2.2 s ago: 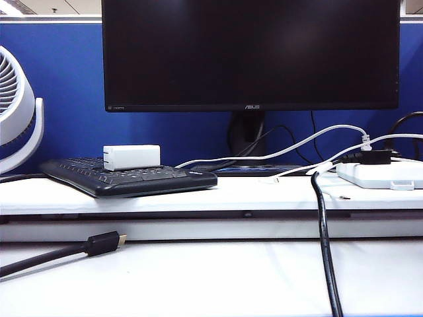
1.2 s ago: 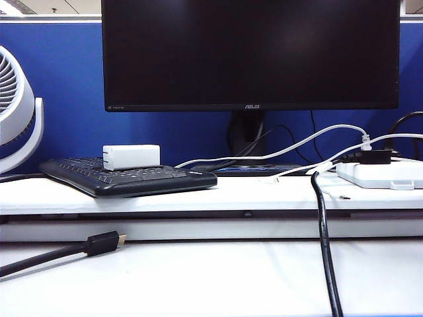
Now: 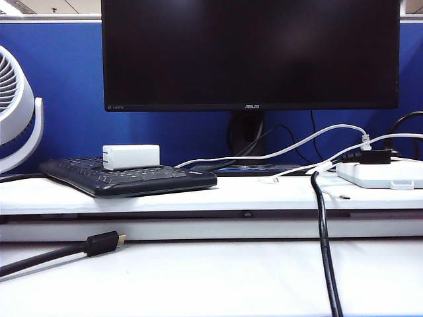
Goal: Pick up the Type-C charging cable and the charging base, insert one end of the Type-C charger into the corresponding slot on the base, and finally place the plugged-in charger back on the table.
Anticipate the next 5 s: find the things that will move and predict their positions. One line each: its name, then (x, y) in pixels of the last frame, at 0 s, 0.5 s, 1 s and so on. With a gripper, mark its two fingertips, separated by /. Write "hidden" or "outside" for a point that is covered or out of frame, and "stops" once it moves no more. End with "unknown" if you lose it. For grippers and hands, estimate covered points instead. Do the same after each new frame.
white charging base: (132, 157) (132, 157) (132, 157) (132, 157) (132, 157) (133, 157) (140, 137) (152, 101) (158, 77) (159, 73) (159, 74)
robot's left gripper: outside (90, 55)/(91, 55) (114, 96)/(137, 96) (116, 139)/(138, 141) (118, 149)/(139, 152) (127, 154)/(144, 157) (133, 152)/(144, 153) (152, 97)/(164, 94) (157, 74)/(170, 69) stops
robot's right gripper: outside outside (320, 8)/(321, 8) (308, 35)/(309, 35) (306, 51)/(307, 52) (305, 55)/(306, 55) (302, 66)/(305, 67) (276, 94)/(304, 101) (258, 125)/(283, 130) (263, 161)/(284, 161) (265, 166)/(281, 165)

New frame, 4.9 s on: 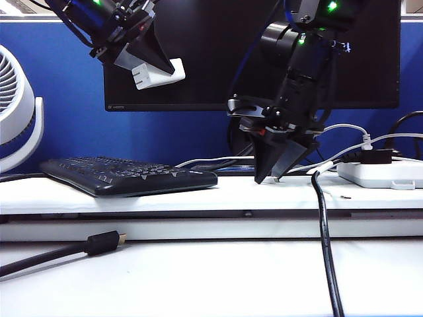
white charging base: (159, 74) (161, 71) (167, 59) (172, 37) (172, 15) hidden hidden hidden hidden hidden hidden
white Type-C charging cable: (354, 148) (349, 155) (336, 129) (326, 94) (341, 96) (367, 92) (374, 95) (346, 100) (254, 110) (197, 115) (211, 114)
robot's left gripper: (156, 75)/(169, 70) (159, 74)/(172, 67) (161, 72)/(174, 65) (170, 43)/(181, 35) outside outside outside outside outside stops
robot's right gripper: (265, 166)/(282, 165) (270, 165)/(271, 165) (241, 77)/(243, 78) outside outside outside stops

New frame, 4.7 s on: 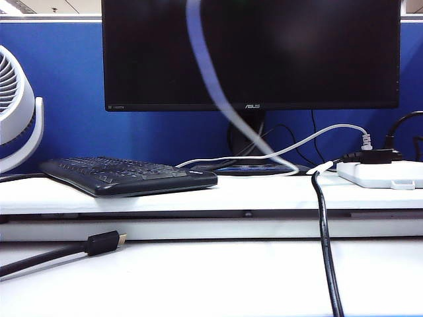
white Type-C charging cable: (228, 111) (203, 115) (195, 117) (211, 115) (206, 115) stops

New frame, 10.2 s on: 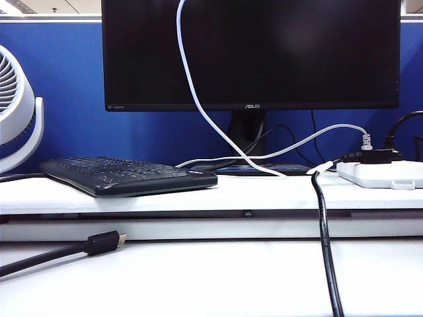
white Type-C charging cable: (204, 115) (203, 116) (202, 116) (204, 115) (205, 115) (205, 115) (206, 115) (206, 115) (205, 115) (196, 116) (138, 121)

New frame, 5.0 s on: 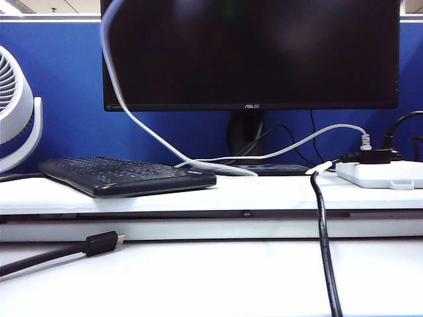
white Type-C charging cable: (137, 121) (157, 124) (151, 127) (137, 131) (134, 133) (134, 133) (134, 133) (133, 133) (132, 133) (134, 133) (136, 133)

